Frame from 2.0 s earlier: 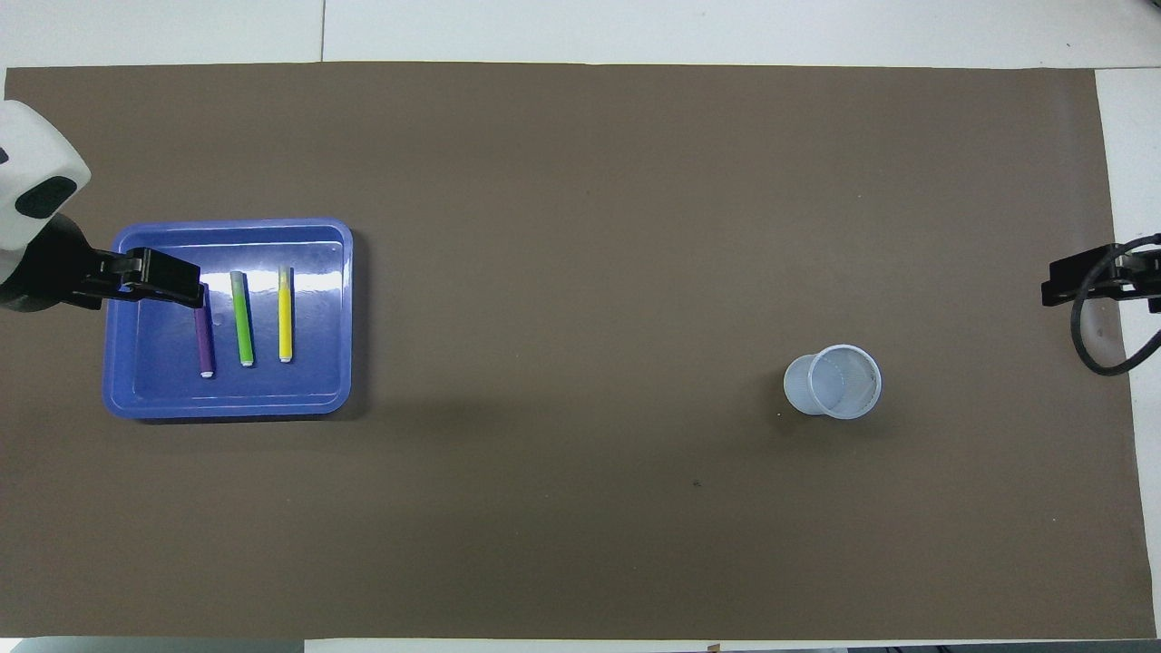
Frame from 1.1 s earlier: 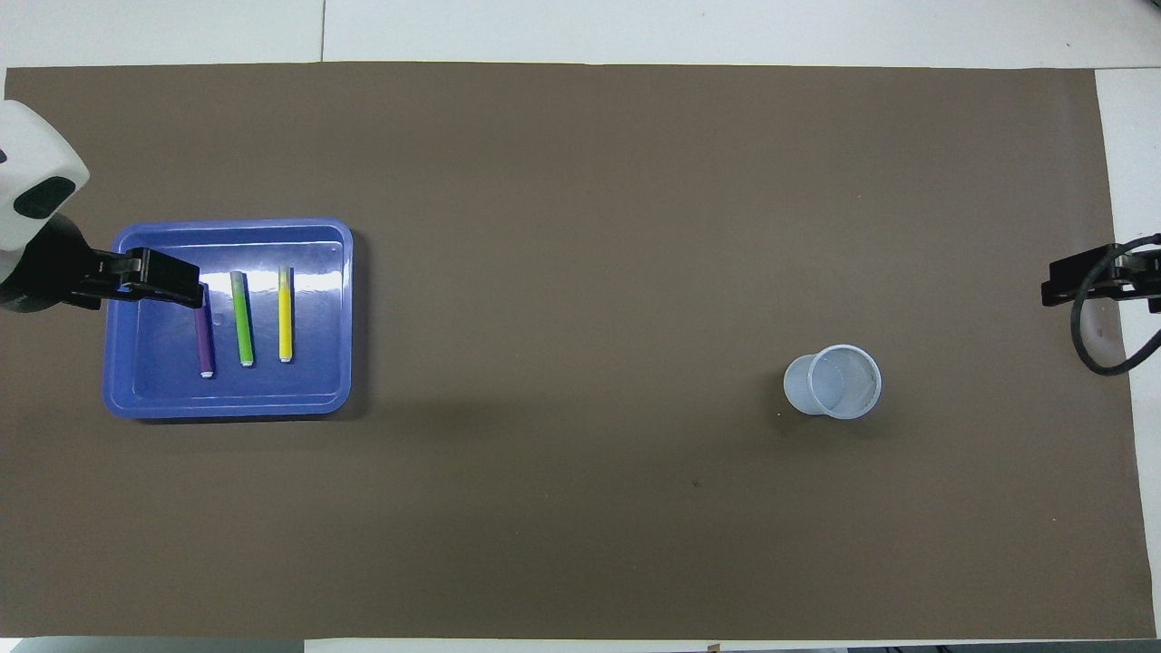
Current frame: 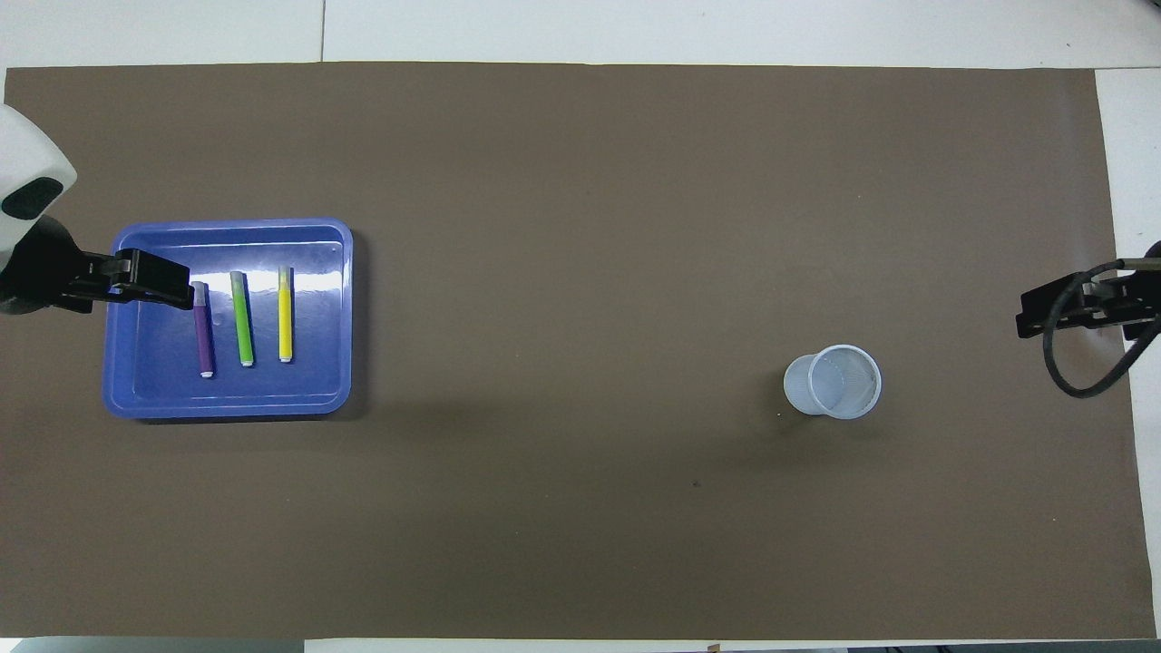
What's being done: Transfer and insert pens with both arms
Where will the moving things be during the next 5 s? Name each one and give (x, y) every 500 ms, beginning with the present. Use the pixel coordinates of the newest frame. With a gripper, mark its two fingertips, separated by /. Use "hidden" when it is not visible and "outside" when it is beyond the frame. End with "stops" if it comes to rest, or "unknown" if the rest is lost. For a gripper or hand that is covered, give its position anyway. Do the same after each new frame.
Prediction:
purple pen: (203, 330) (203, 330) (203, 330) (203, 330) (203, 330) (203, 330) (203, 330) (203, 330) (199, 328) (201, 321) (244, 318)
robot's left gripper: (182, 297)/(87, 301) (199, 308)/(109, 313) (188, 326)/(110, 331) (192, 322)/(122, 327) (206, 318)/(141, 325) (213, 315)/(162, 321) (213, 313)/(173, 319) (208, 314)/(182, 317) (200, 313)/(189, 314) (197, 298)/(185, 299) (223, 277)/(210, 280)
robot's right gripper: (1130, 329)/(1029, 326) (1083, 317)/(994, 314) (995, 329)/(931, 294) (869, 348)/(820, 288) (867, 361)/(823, 296) (794, 340)/(750, 265) (764, 331)/(721, 257) (714, 331)/(668, 262) (684, 328)/(639, 260) (657, 334)/(611, 264) (656, 337)/(611, 268)

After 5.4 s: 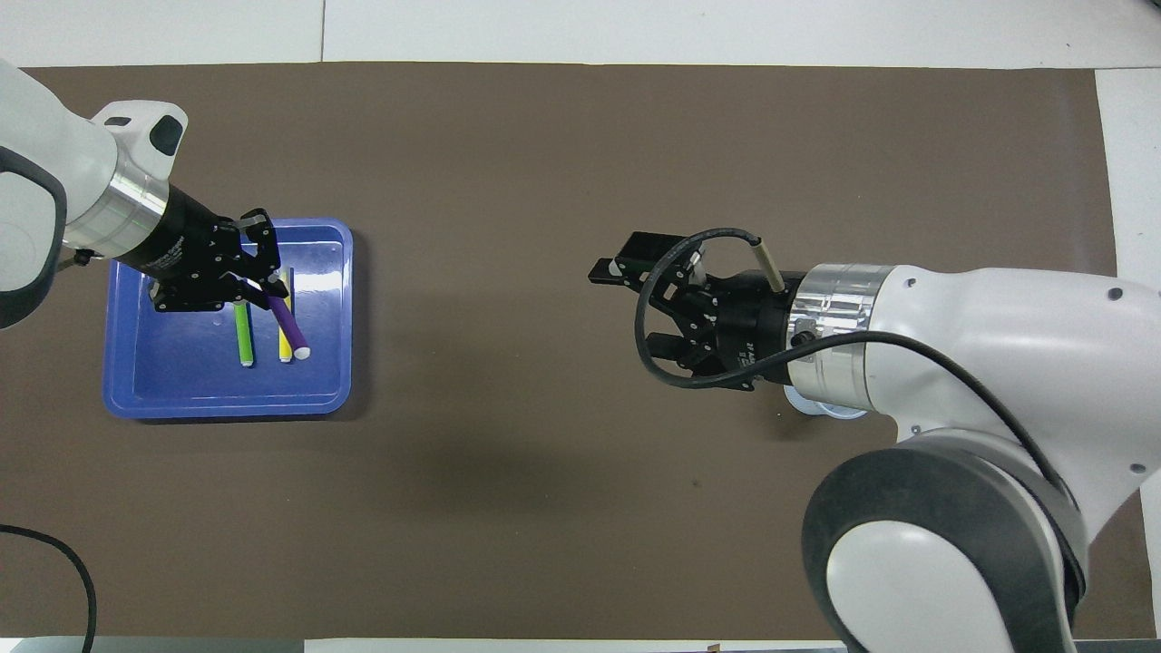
purple pen: (283, 316) (454, 334) (502, 339) (506, 334) (508, 332) (511, 332) (553, 339) (654, 355) (776, 362) (844, 373) (866, 377)
robot's left gripper: (300, 292)/(289, 303) (448, 319)/(441, 334) (489, 327)/(484, 343) (492, 322)/(488, 339) (493, 320)/(490, 336) (497, 320)/(493, 336) (500, 321)/(496, 338) (506, 277)/(489, 364) (455, 266)/(427, 350) (327, 276)/(278, 337) (250, 291)/(186, 317)
robot's right gripper: (635, 343)/(586, 277) (576, 344)/(523, 285) (566, 351)/(511, 294) (562, 357)/(509, 314) (547, 346)/(517, 321) (538, 334)/(525, 324) (541, 336)/(528, 326) (601, 362)/(586, 355) (819, 344)/(802, 344) (887, 365)/(871, 367) (892, 372)/(877, 374)

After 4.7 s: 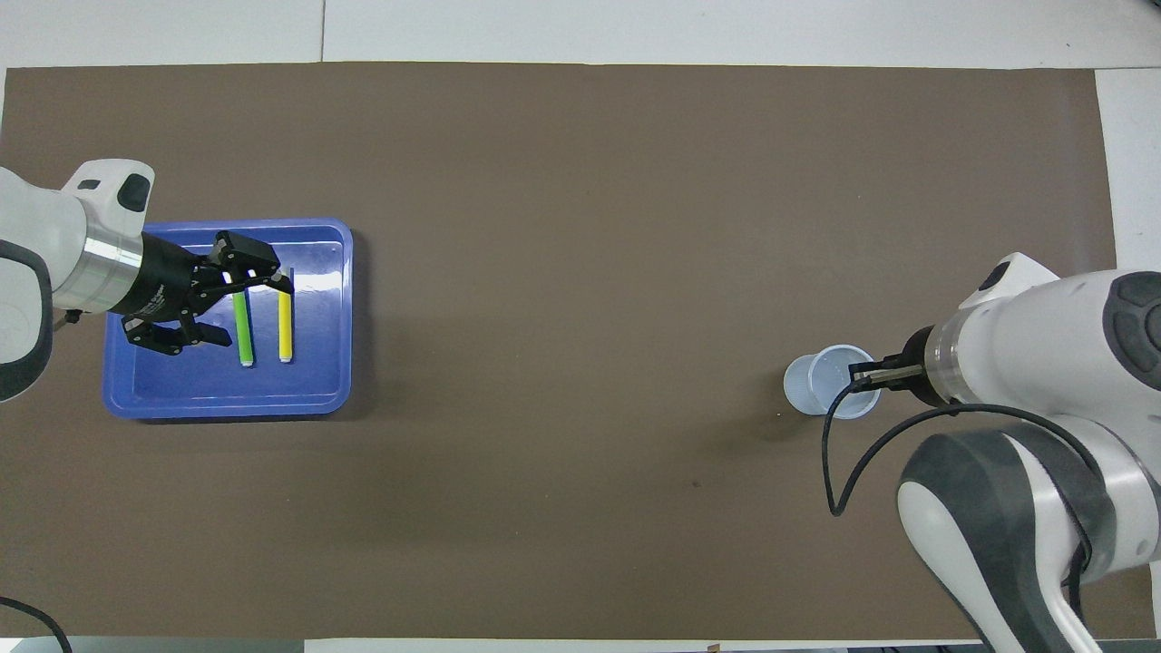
green pen: (241, 319) (241, 319) (241, 319) (241, 319) (241, 319) (232, 318) (251, 317) (309, 314) (461, 311) (510, 332) (512, 333)
robot's left gripper: (277, 286)/(220, 332) (249, 292)/(183, 307) (260, 298)/(198, 303) (255, 300)/(214, 303) (244, 302)/(224, 303) (239, 301)/(228, 302) (224, 284)/(212, 286) (314, 289)/(303, 299) (452, 296)/(446, 310) (499, 320)/(494, 334) (502, 321)/(498, 335)
robot's right gripper: (884, 373)/(868, 376) (889, 371)/(874, 373) (896, 374)/(857, 379) (870, 345)/(797, 353) (757, 355)/(702, 322) (640, 349)/(604, 289) (611, 352)/(578, 291) (612, 349)/(579, 288) (580, 342)/(543, 284) (551, 351)/(500, 303) (546, 346)/(500, 311)

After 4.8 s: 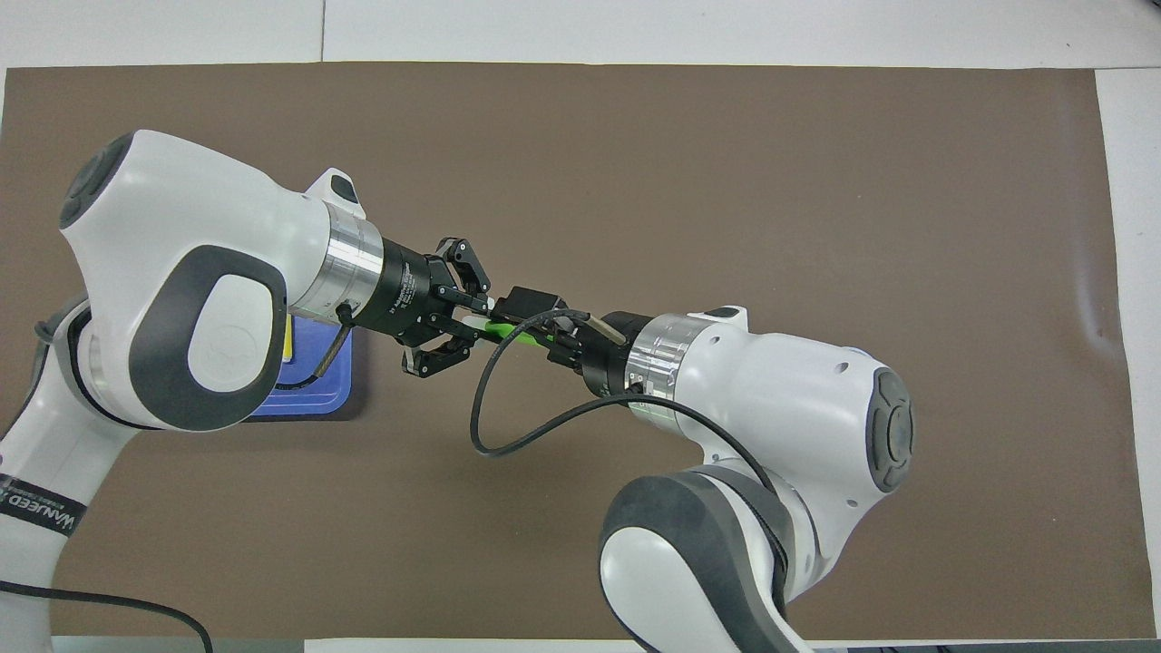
green pen: (512, 332) (513, 335) (515, 334) (563, 339) (757, 324) (869, 323) (861, 351) (846, 363) (839, 368) stops
robot's left gripper: (500, 320)/(496, 334) (503, 322)/(499, 336) (502, 322)/(498, 336) (501, 294)/(485, 351) (409, 261)/(368, 329) (279, 273)/(216, 305) (278, 289)/(213, 291) (304, 296)/(242, 292) (299, 299)/(267, 297) (284, 296)/(273, 296) (263, 288)/(250, 289)
robot's right gripper: (549, 347)/(500, 309) (539, 346)/(501, 318) (525, 337)/(514, 329) (549, 344)/(537, 337) (764, 320)/(748, 321) (889, 323)/(874, 327) (877, 356)/(863, 360) (862, 363)/(848, 367) (875, 356)/(828, 371) (837, 341)/(766, 356) (742, 358)/(681, 335)

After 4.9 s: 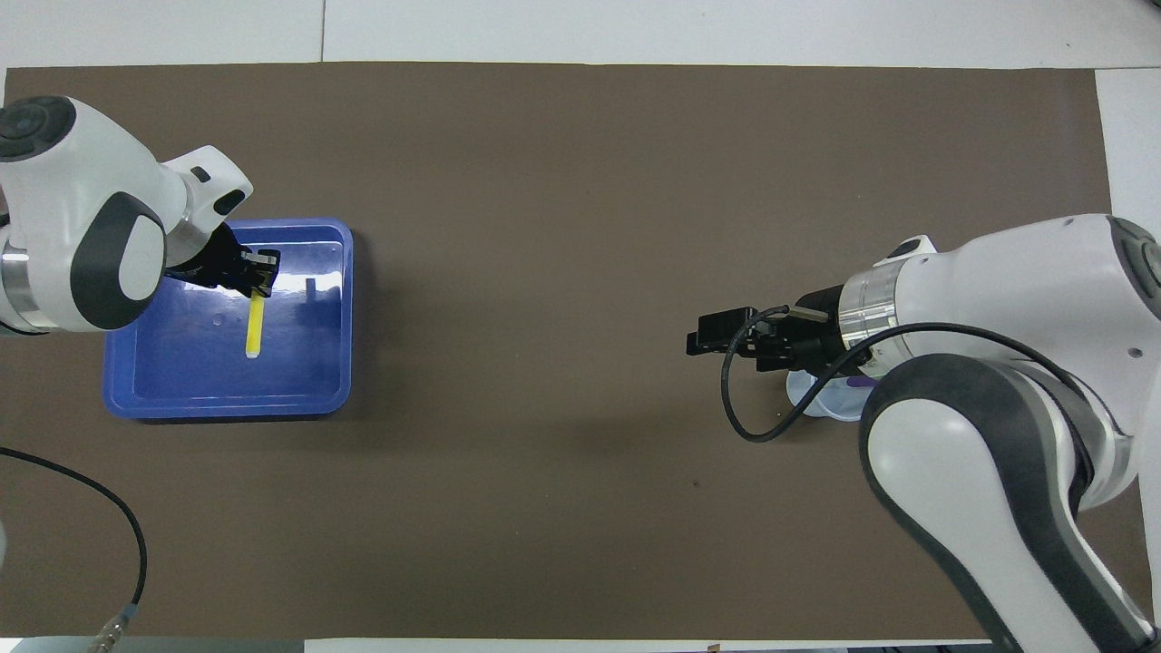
yellow pen: (256, 310) (301, 314) (419, 307) (492, 307) (517, 314) (524, 318) (527, 319) (526, 312) (534, 314) (598, 350) (816, 343)
robot's left gripper: (263, 288)/(251, 288) (301, 286)/(290, 294) (410, 284)/(403, 297) (486, 298)/(481, 312) (507, 304)/(504, 319) (513, 306)/(510, 321) (513, 309)/(510, 323) (512, 303)/(508, 318) (513, 299)/(509, 317) (520, 262)/(502, 347) (502, 259)/(478, 342)
robot's right gripper: (758, 360)/(693, 346) (714, 357)/(663, 313) (670, 375)/(619, 319) (621, 377)/(569, 320) (583, 367)/(529, 315) (570, 349)/(523, 318) (569, 324)/(534, 299) (561, 314)/(544, 303) (558, 312)/(548, 304) (634, 345)/(620, 342) (832, 327)/(817, 333)

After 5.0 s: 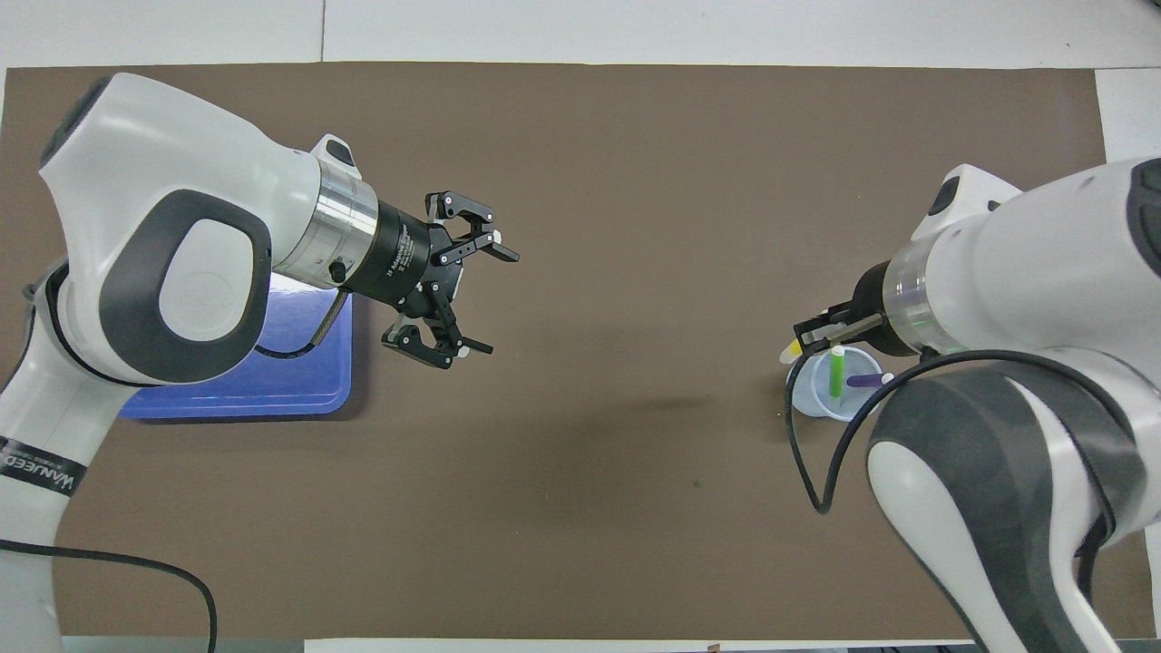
yellow pen: (813, 341) (860, 370) (857, 377) (841, 376) stops
robot's left gripper: (505, 259)/(482, 342) (424, 252)/(382, 322) (346, 261)/(280, 310) (243, 284)/(151, 308) (149, 319)/(50, 323) (173, 314)/(73, 315) (174, 300)/(73, 307) stops
robot's right gripper: (827, 325)/(813, 330) (881, 352)/(867, 358) (878, 363)/(857, 373) (927, 344)/(853, 377) (1097, 345)/(1002, 370) (1152, 292)/(1051, 310) outside/(1066, 303) outside/(1070, 303) (1153, 289)/(1056, 299) outside/(1071, 288) outside/(1071, 287)

